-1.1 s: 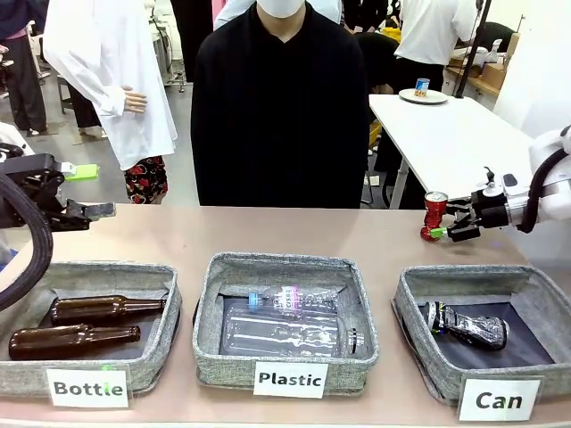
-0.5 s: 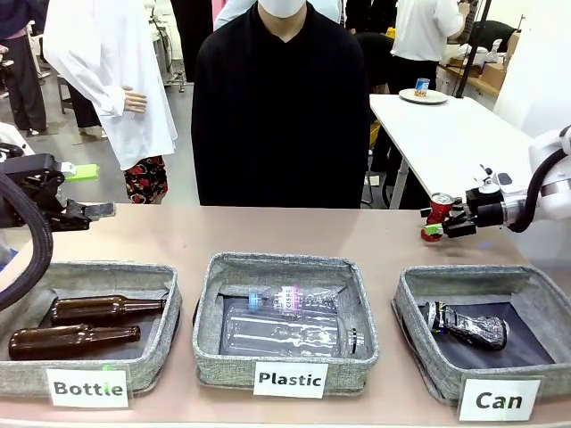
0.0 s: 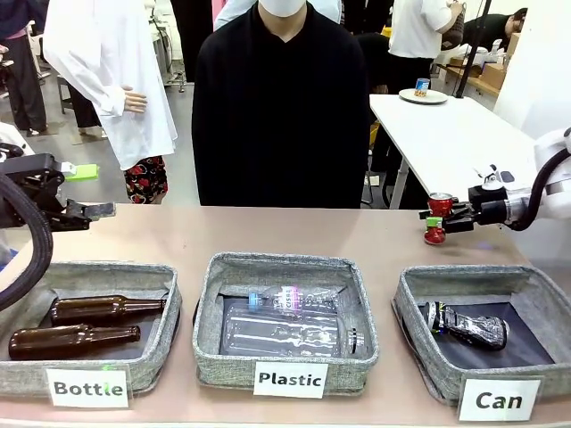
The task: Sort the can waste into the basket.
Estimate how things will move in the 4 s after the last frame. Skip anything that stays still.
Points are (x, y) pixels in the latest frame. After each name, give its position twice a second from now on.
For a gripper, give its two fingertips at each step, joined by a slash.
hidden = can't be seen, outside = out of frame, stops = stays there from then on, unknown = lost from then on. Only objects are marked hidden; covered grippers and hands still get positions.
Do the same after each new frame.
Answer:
crushed red can: (437, 218) (453, 193) (483, 216) (512, 239) (526, 255) (519, 302) (512, 312) stops
crushed black can: (467, 325) (467, 325) (467, 325) (467, 325) (467, 325) (469, 332) (466, 337) stops
robot's right gripper: (420, 219)/(420, 219) (428, 198)/(428, 198) (463, 234)/(463, 234) (517, 273)/(517, 273) (509, 264)/(527, 290) (509, 259)/(528, 286) (505, 250)/(529, 284) (446, 204)/(457, 218) (440, 145)/(458, 121)

